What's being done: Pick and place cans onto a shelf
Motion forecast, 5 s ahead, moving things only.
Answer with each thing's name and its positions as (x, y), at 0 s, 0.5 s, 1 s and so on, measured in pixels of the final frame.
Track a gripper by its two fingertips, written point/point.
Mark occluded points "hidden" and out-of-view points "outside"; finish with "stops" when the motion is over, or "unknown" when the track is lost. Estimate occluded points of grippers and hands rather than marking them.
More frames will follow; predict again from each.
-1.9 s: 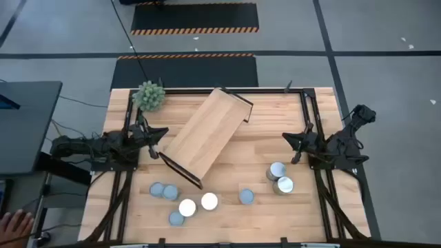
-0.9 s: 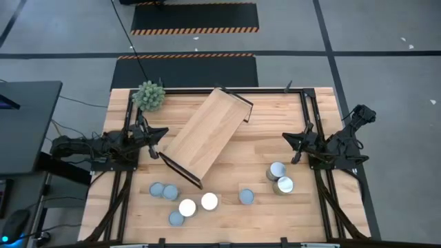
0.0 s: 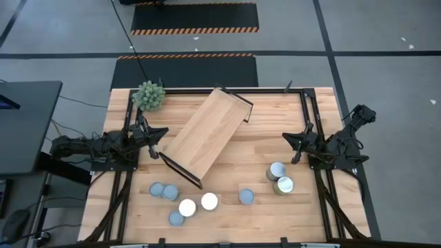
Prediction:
robot's left gripper: (169, 128)/(169, 129) (166, 123)/(166, 124) (163, 126)/(162, 126) (159, 126)/(158, 126) (172, 131)/(171, 131) (181, 154)/(178, 158) (175, 199)/(174, 200) (177, 220)/(177, 222) (187, 219)/(188, 227) (195, 204)/(197, 219) (201, 199)/(202, 215)
robot's right gripper: (283, 134)/(283, 133) (283, 134)/(283, 133) (283, 134)/(283, 133) (291, 122)/(291, 121) (293, 122)/(292, 122) (296, 118)/(296, 117) (294, 119)/(294, 117) (290, 123)/(290, 121) (283, 133)/(283, 130) (278, 139)/(278, 137) (276, 141)/(276, 139)

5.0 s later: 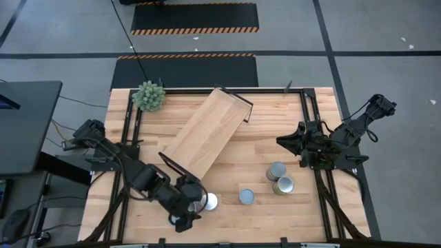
robot's left gripper: (201, 199)/(202, 215) (192, 199)/(196, 216) (177, 197)/(179, 214) (174, 189)/(178, 204) (182, 194)/(185, 203) (182, 198)/(185, 205) (183, 201)/(185, 207) (185, 202)/(185, 202) (185, 201)/(185, 201) (184, 198)/(184, 198) (183, 195)/(184, 198)

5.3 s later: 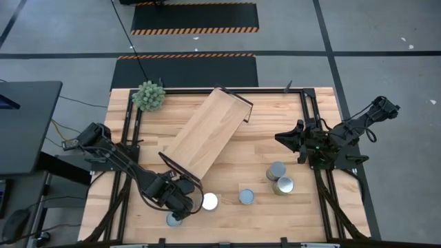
silver-topped can with pinkish label: (186, 206) (186, 206) (186, 206) (186, 207) (187, 209) (186, 212) (194, 190) (205, 148) (210, 110) (213, 95) (214, 94)
robot's left gripper: (183, 191)/(186, 200) (179, 198)/(179, 218) (178, 195)/(178, 215) (185, 194)/(184, 214) (188, 196)/(188, 214) (184, 201)/(186, 218) (188, 182)/(191, 198) (200, 136)/(208, 148) (202, 101)/(212, 110) (207, 84)/(217, 93) (207, 84)/(215, 94)
robot's right gripper: (275, 137)/(275, 135) (274, 138)/(275, 136) (272, 140)/(272, 138) (272, 140)/(273, 138) (272, 140)/(273, 138) (272, 140)/(272, 138) (272, 140)/(272, 138) (272, 139)/(272, 137) (270, 130)/(271, 128) (269, 125)/(269, 123) (268, 126)/(269, 124)

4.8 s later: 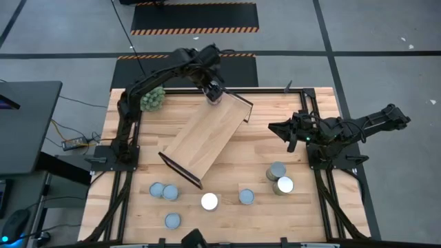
robot's left gripper: (207, 85)/(216, 95) (208, 86)/(216, 96) (211, 86)/(219, 98) (214, 80)/(222, 95) (219, 78)/(226, 95) (225, 117)/(223, 135) (228, 142)/(228, 162) (227, 173)/(224, 194) (229, 184)/(221, 203) (231, 191)/(223, 209) (219, 196)/(209, 212)
robot's right gripper: (268, 126)/(269, 124) (268, 126)/(269, 124) (268, 126)/(269, 124) (268, 126)/(269, 124) (268, 127)/(269, 125) (272, 124)/(273, 122) (272, 129)/(272, 127) (273, 134)/(273, 132) (278, 133)/(278, 131) (281, 135)/(282, 133) (281, 135)/(282, 133)

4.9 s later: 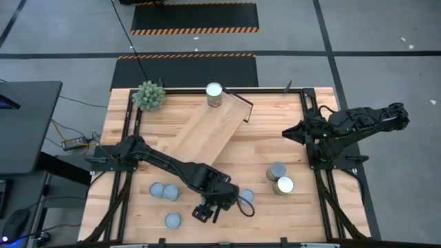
silver-topped can with yellowish label: (209, 202) (209, 202) (209, 202) (209, 202) (209, 203) (212, 198) (224, 171) (220, 143) (213, 114) (210, 102) (210, 103)
robot's left gripper: (221, 196)/(212, 212) (217, 194)/(208, 209) (217, 192)/(209, 209) (216, 194)/(207, 210) (212, 195)/(203, 210) (215, 195)/(206, 209) (234, 168)/(229, 183) (226, 127)/(222, 142) (209, 98)/(208, 112) stops
robot's right gripper: (281, 135)/(282, 133) (281, 134)/(281, 132) (280, 135)/(280, 132) (279, 135)/(280, 132) (279, 134)/(280, 132) (279, 134)/(280, 132) (279, 131)/(280, 129) (279, 129)/(280, 126) (280, 126)/(280, 124) stops

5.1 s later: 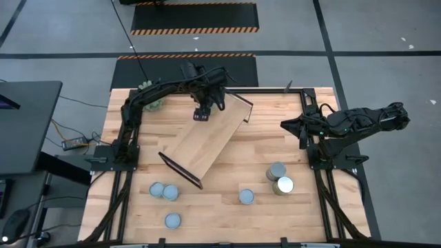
silver-topped can with yellowish label: (210, 103) (207, 102) (196, 107) (199, 106) (203, 106) (204, 106) (204, 108) (206, 108) (209, 107) stops
robot's left gripper: (209, 98)/(207, 112) (205, 95)/(204, 110) (192, 102)/(190, 116) (199, 99)/(198, 113) (203, 99)/(201, 113) (203, 95)/(202, 113) (204, 96)/(201, 113) (211, 98)/(204, 114) (211, 98)/(207, 114) stops

